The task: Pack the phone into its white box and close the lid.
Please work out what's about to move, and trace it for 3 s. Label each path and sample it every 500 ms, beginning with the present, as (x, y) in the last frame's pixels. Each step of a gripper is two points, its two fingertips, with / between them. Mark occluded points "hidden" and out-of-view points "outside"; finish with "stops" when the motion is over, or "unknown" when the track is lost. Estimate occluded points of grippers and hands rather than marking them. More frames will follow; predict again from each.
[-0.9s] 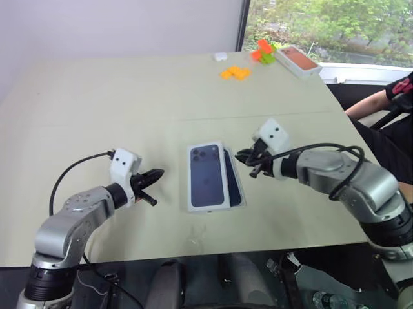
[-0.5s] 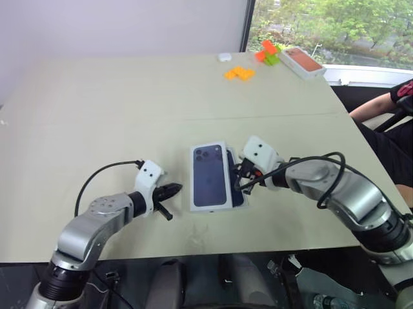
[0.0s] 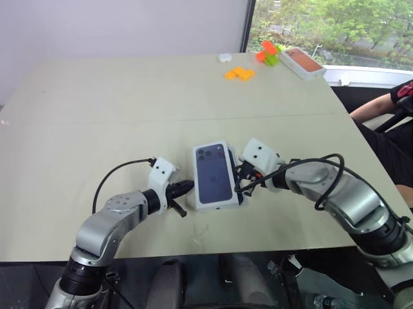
white box lid with blue phone picture: (215, 176) (223, 174) (225, 174) stops
left gripper: (194, 182)/(194, 184) (203, 182)/(202, 183) (205, 180)/(204, 182) (203, 177)/(203, 179) (185, 157)/(184, 159) (166, 146)/(166, 148) (134, 149)/(134, 152)
right gripper: (234, 170)/(236, 167) (240, 169)/(241, 167) (243, 171)/(243, 169) (245, 173)/(246, 171) (255, 167)/(256, 165) (259, 162)/(260, 160) (271, 154)/(272, 152)

